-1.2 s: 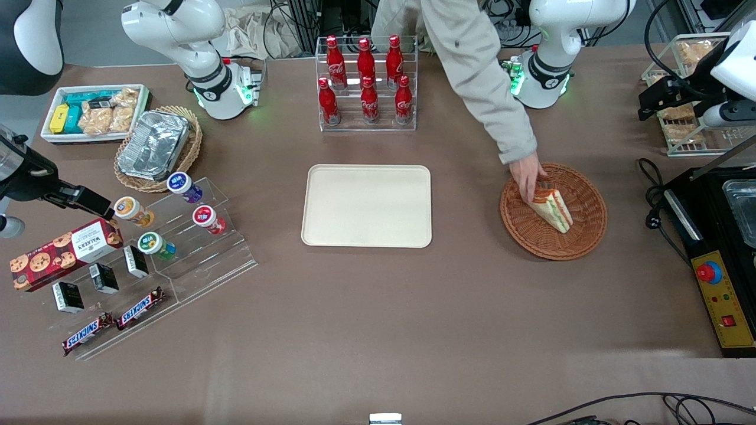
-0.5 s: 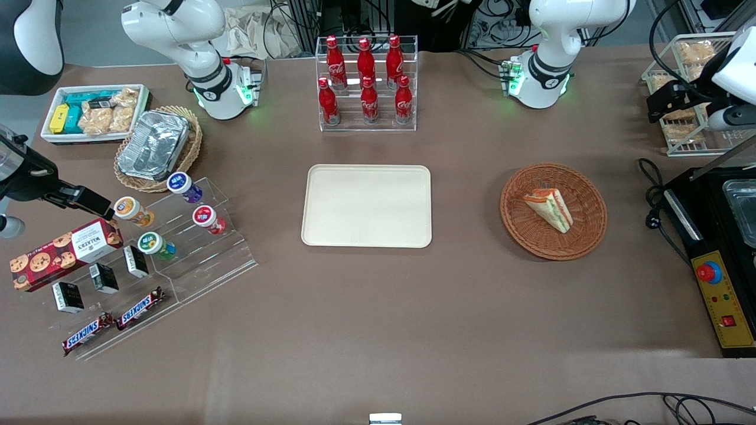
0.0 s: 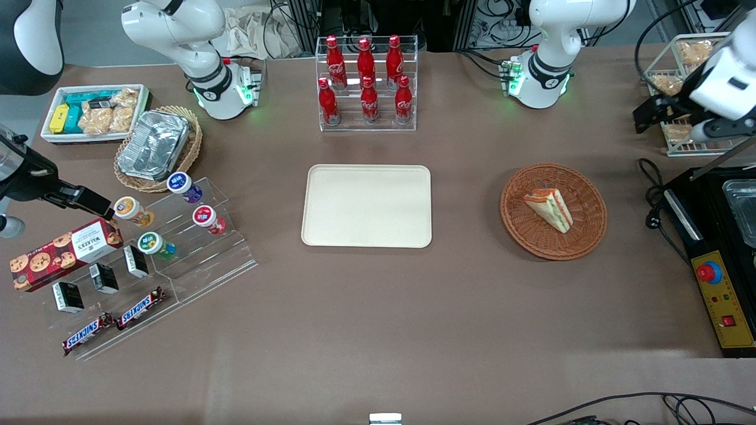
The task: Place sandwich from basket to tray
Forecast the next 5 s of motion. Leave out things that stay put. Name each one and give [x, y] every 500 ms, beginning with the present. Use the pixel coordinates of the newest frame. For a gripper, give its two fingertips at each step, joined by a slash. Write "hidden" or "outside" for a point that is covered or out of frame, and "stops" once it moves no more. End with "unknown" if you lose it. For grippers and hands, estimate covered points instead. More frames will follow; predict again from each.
wrapped triangular sandwich: [550, 209] [550, 209] [550, 209] [550, 209] [550, 209] [555, 207] [561, 204] [571, 198] [591, 176] [561, 171] [503, 171]
gripper: [638, 129]/[687, 123] [596, 158]/[633, 150] [575, 185]/[602, 170] [557, 205]/[577, 185] [549, 213]/[568, 192] [546, 213]/[565, 193] [545, 212]/[555, 199] [572, 195]/[576, 189] [603, 163]/[608, 159] [565, 163]/[570, 160] [497, 151]/[503, 149]

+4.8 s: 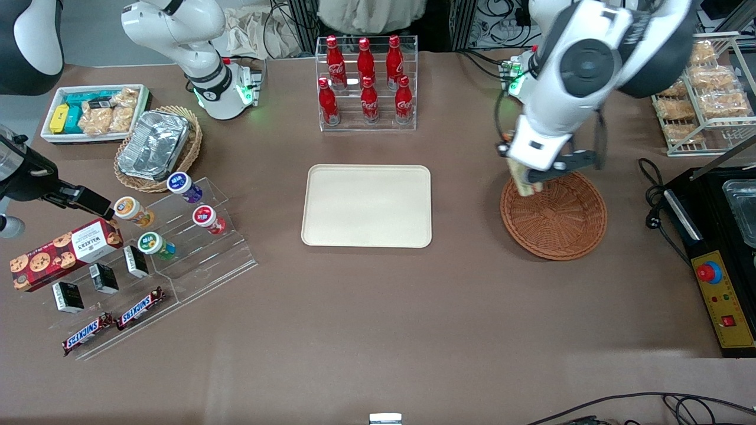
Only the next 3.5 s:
wrapped triangular sandwich: [523, 172] [469, 177] [431, 193] [411, 204] [405, 205] stops
gripper: [521, 155]/[527, 153] [460, 160]/[465, 159] [421, 182]/[426, 181] [399, 189]/[404, 187] [399, 196]/[409, 194] [396, 202]/[426, 193] [456, 191]/[492, 178] [568, 182]/[609, 172]

